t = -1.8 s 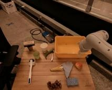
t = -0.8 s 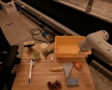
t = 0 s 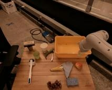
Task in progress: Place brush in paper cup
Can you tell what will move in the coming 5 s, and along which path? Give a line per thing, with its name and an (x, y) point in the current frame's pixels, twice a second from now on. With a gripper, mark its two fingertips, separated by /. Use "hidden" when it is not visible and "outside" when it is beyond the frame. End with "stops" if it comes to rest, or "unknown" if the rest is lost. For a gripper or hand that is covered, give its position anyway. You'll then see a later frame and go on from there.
robot's right gripper: (78, 56)/(76, 44) (78, 56)/(77, 44) (72, 56)/(68, 44) (60, 59)/(53, 48) (58, 59)/(50, 49) (53, 58)/(43, 50) (43, 61)/(32, 55) (39, 64)/(28, 59) (37, 64)/(26, 60) (35, 68)/(24, 66) (34, 70)/(25, 69)

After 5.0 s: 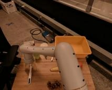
white long-handled brush: (31, 70) (29, 71) (28, 67) (33, 61) (38, 54) (40, 49) (41, 48) (40, 47) (37, 48) (36, 49) (37, 50)
robot's right gripper: (34, 70)/(25, 69) (31, 71)/(28, 70) (29, 68)/(28, 68) (33, 64)/(32, 63) (39, 55)/(38, 54) (40, 49)/(40, 49) (41, 48)/(40, 48) (41, 46)/(40, 46) (38, 48)/(38, 48) (37, 50)/(36, 49) (40, 53)/(35, 48)

